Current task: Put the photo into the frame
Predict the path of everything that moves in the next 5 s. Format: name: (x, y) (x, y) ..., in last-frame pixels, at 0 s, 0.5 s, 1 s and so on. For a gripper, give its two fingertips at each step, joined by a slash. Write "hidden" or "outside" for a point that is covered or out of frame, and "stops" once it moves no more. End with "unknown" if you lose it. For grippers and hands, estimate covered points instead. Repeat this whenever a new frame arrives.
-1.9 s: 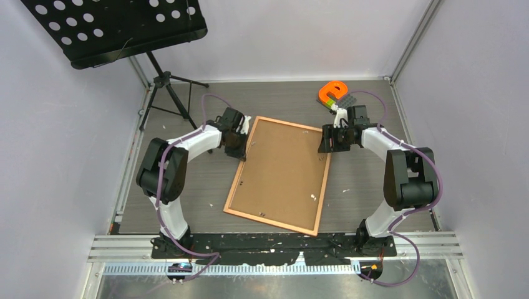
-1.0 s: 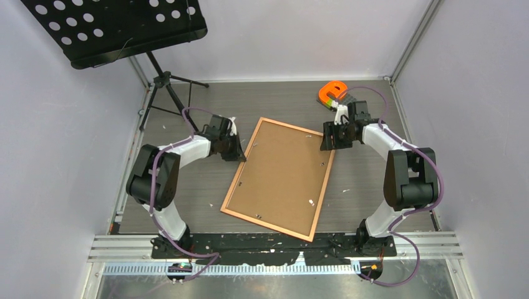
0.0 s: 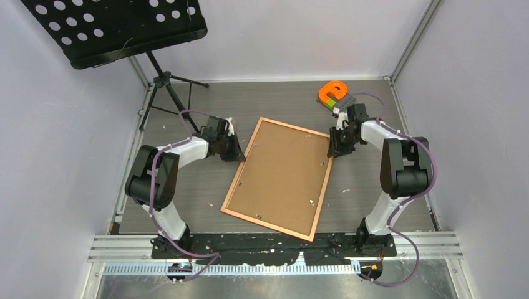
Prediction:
robot's right gripper: (329, 156)/(334, 156) (327, 145)/(331, 145) (325, 144)/(329, 144) (325, 144)/(329, 144) (321, 145)/(330, 143) (322, 149)/(333, 147) (321, 150)/(334, 148) (325, 152)/(338, 150) stops

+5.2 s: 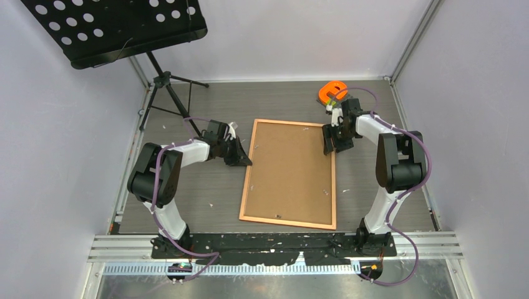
robot's right gripper: (325, 154)/(336, 151) (326, 156)/(335, 153) (322, 155)/(334, 152) (324, 153)/(335, 151) (326, 153)/(336, 152) (327, 153)/(335, 152) (330, 151)/(335, 150) (331, 150)/(335, 149) (328, 148)/(339, 146) (329, 159)/(340, 156) (331, 170)/(338, 167)

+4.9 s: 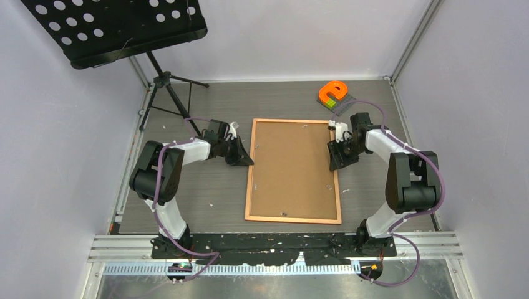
robot's right gripper: (331, 170)/(338, 167) (334, 166)/(336, 165) (332, 154)/(334, 153) (326, 158)/(339, 153) (329, 172)/(342, 165) (329, 174)/(341, 167) (330, 173)/(340, 168) (331, 173)/(341, 168) stops

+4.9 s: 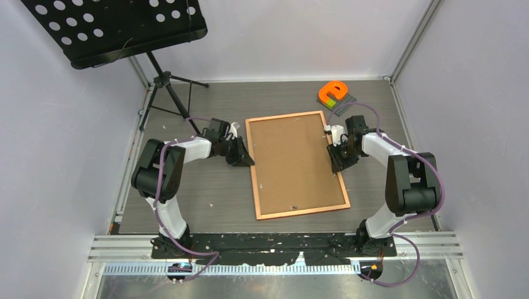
wooden picture frame: (293, 164) (293, 164) (293, 164) (293, 164) (293, 164) (293, 164) (294, 165) (295, 170) (297, 175) stops
robot's left gripper: (252, 165)/(254, 164) (252, 165)/(254, 164) (252, 165)/(254, 164) (251, 165)/(253, 164) (252, 165)/(253, 164) (251, 165)/(254, 163) (247, 165)/(256, 162) (242, 157)/(253, 155) (247, 158)/(257, 158) stops
robot's right gripper: (334, 172)/(339, 169) (335, 171)/(340, 169) (335, 172)/(340, 167) (334, 172)/(341, 166) (333, 165)/(342, 160) (331, 158)/(339, 155) (332, 158)/(335, 157) (334, 164)/(337, 163) (335, 168)/(338, 167) stops

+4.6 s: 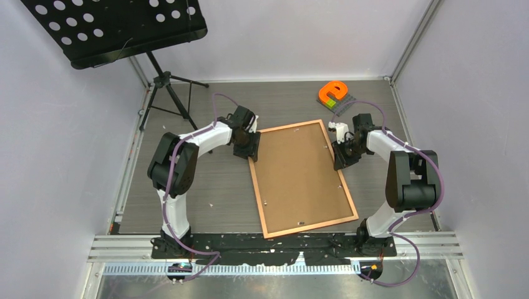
wooden picture frame: (298, 176) (298, 176) (297, 175) (295, 172) (293, 165) (291, 160) stops
robot's left gripper: (248, 158)/(257, 159) (248, 158)/(255, 160) (246, 158)/(258, 160) (238, 159)/(255, 163) (238, 166)/(258, 169) (244, 174)/(262, 179) (246, 175)/(262, 181) stops
robot's right gripper: (335, 169)/(338, 167) (335, 168)/(338, 167) (335, 168)/(338, 167) (333, 161)/(336, 160) (332, 154)/(335, 155) stops

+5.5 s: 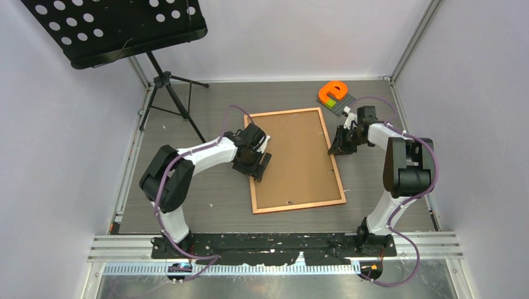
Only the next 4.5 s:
robot's left gripper: (246, 173)/(261, 180) (241, 169)/(260, 177) (232, 151)/(253, 156) (229, 144)/(250, 148) stops
robot's right gripper: (329, 153)/(332, 154) (329, 153)/(332, 154) (331, 151)/(334, 151) (335, 145)/(338, 145) (335, 146)/(340, 145) (334, 143)/(340, 142) (335, 139)/(337, 138) stops

